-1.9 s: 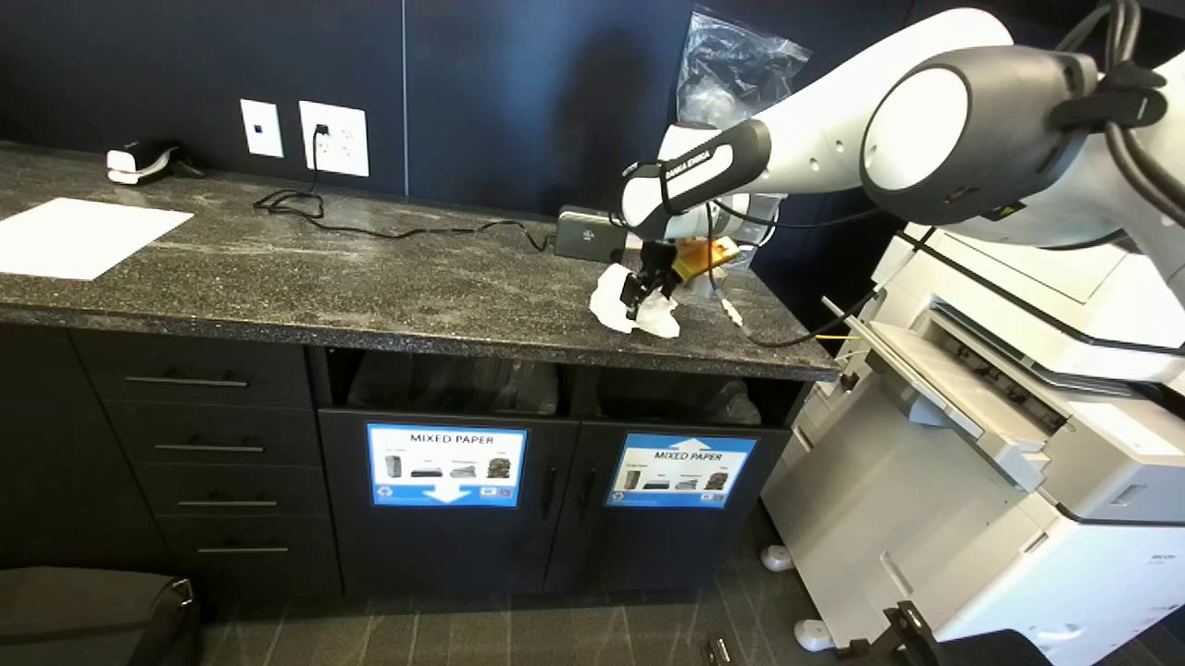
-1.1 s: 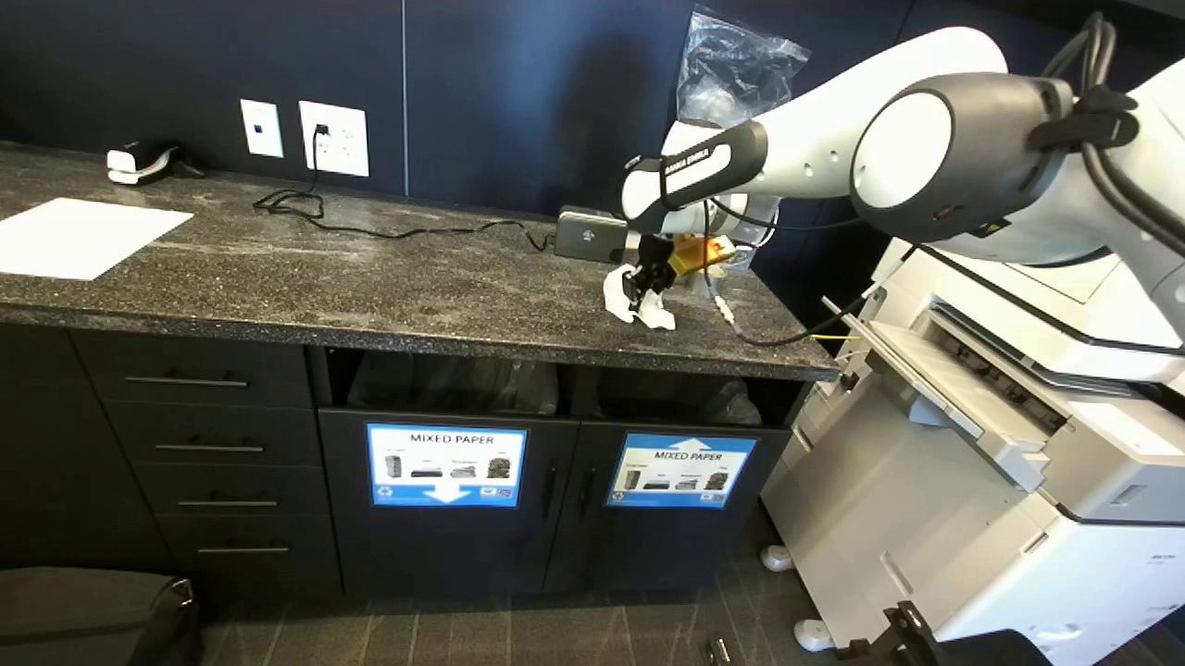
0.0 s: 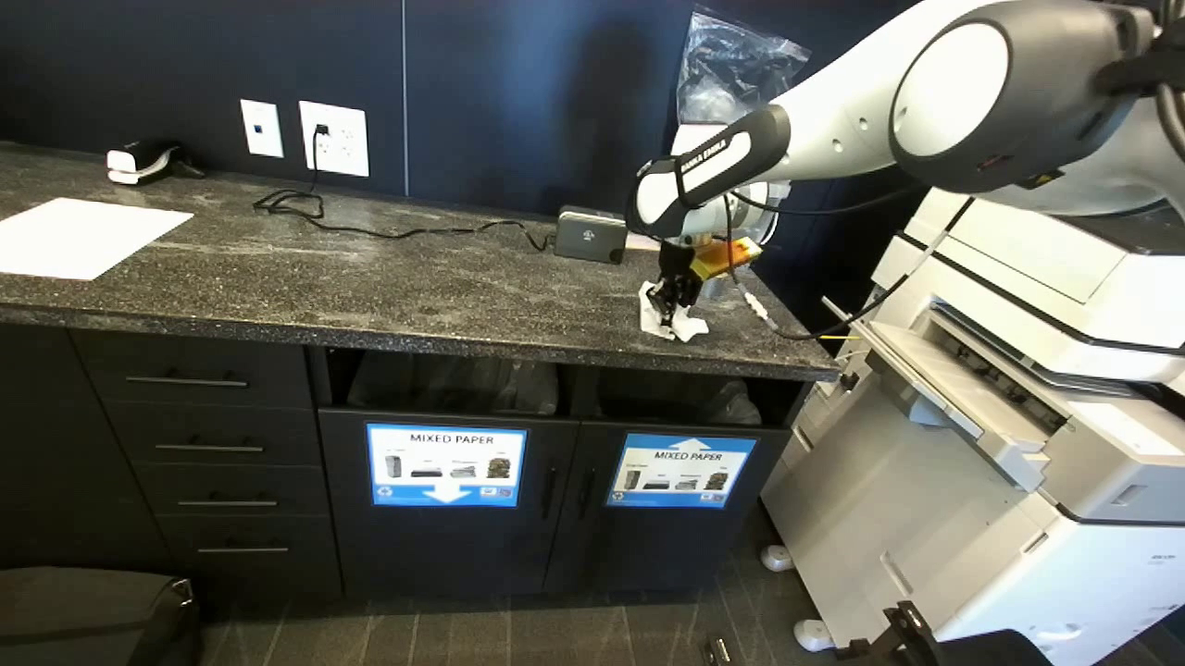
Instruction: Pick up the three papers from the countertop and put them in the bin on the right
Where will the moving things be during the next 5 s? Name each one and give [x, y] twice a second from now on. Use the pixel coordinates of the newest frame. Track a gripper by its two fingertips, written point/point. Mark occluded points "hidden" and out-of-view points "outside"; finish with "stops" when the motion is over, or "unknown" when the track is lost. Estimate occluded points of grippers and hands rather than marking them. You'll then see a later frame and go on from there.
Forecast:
crumpled white paper: [668, 316] [695, 343] [711, 368] [729, 411] [718, 434] [707, 436] [700, 435] [689, 434] [676, 429] [666, 422] [662, 406]
gripper: [673, 325]/[670, 327] [700, 351]/[697, 352] [712, 375]/[708, 376] [731, 422]/[727, 424] [721, 445]/[716, 446] [704, 441]/[700, 443] [699, 435]/[695, 436] [677, 453]/[673, 453] [661, 443]/[657, 443] [663, 418]/[659, 418] [664, 391]/[660, 391]

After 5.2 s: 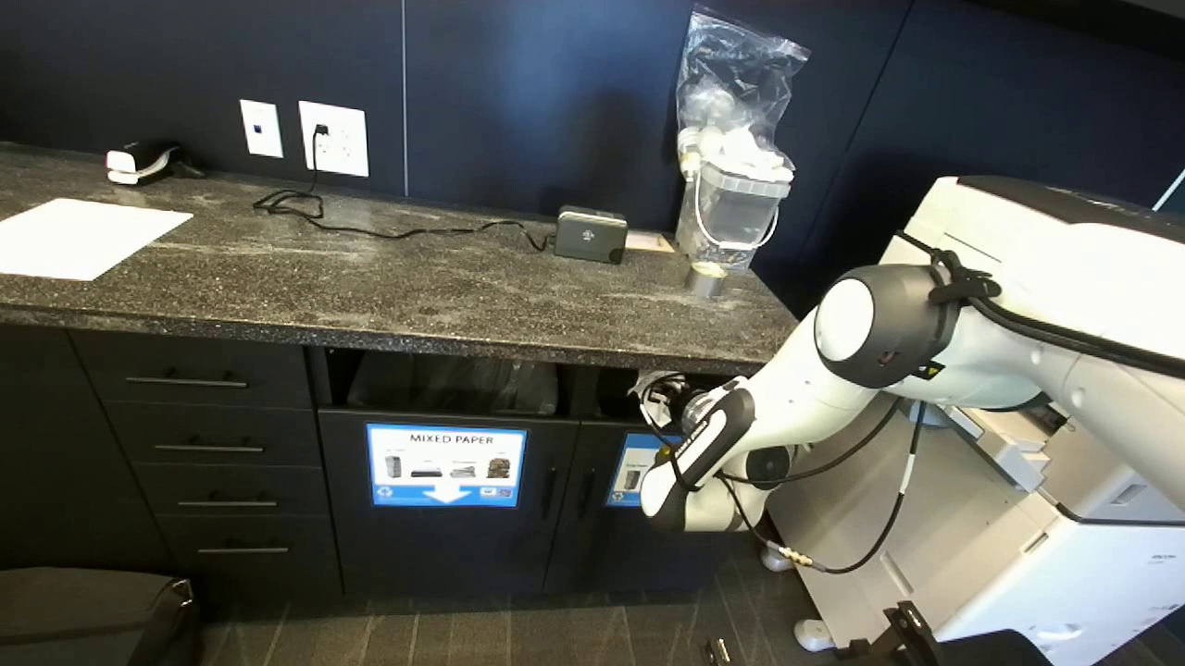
gripper: [661, 385]/[658, 384] [659, 384]/[656, 383] [658, 387]/[655, 386] [658, 389]/[654, 388] [655, 390]/[652, 389] [655, 397]/[643, 393] [658, 404]/[625, 394] [637, 408]/[599, 401] [652, 412]/[613, 411] [653, 413]/[614, 413] [676, 389]/[638, 388]

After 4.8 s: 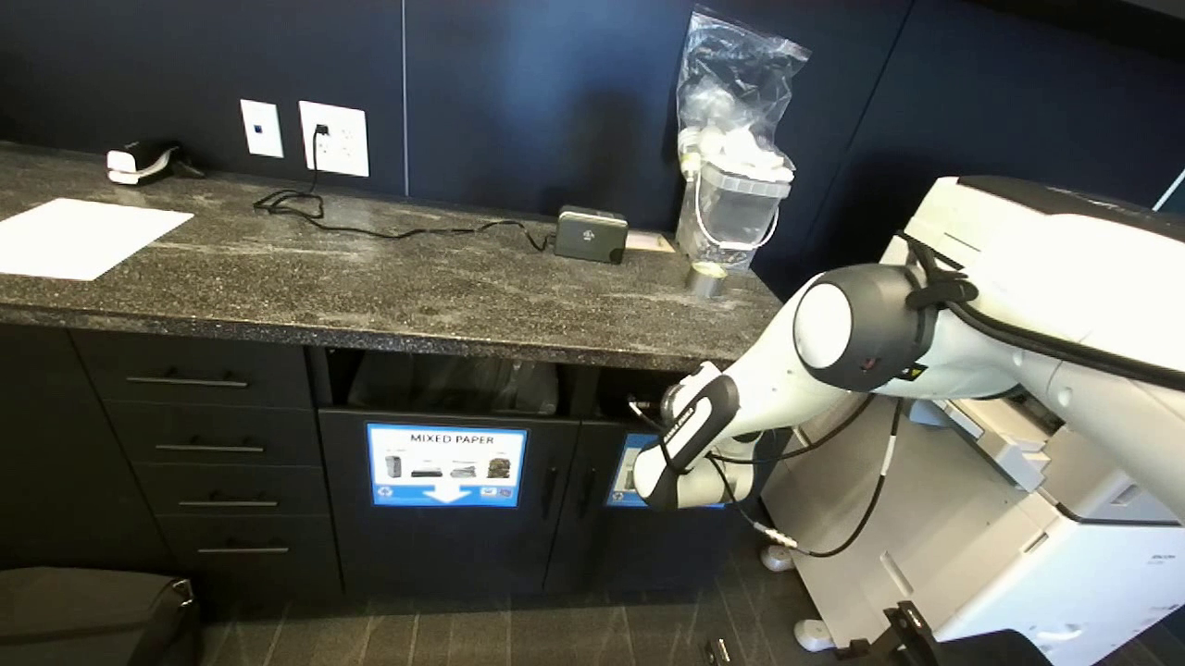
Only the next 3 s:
gripper: [660, 402]/[623, 402] [688, 391]/[649, 391] [699, 395]/[658, 399] [761, 353]/[717, 365] [825, 283]/[775, 298] [944, 255]/[881, 268] [941, 269]/[873, 265]

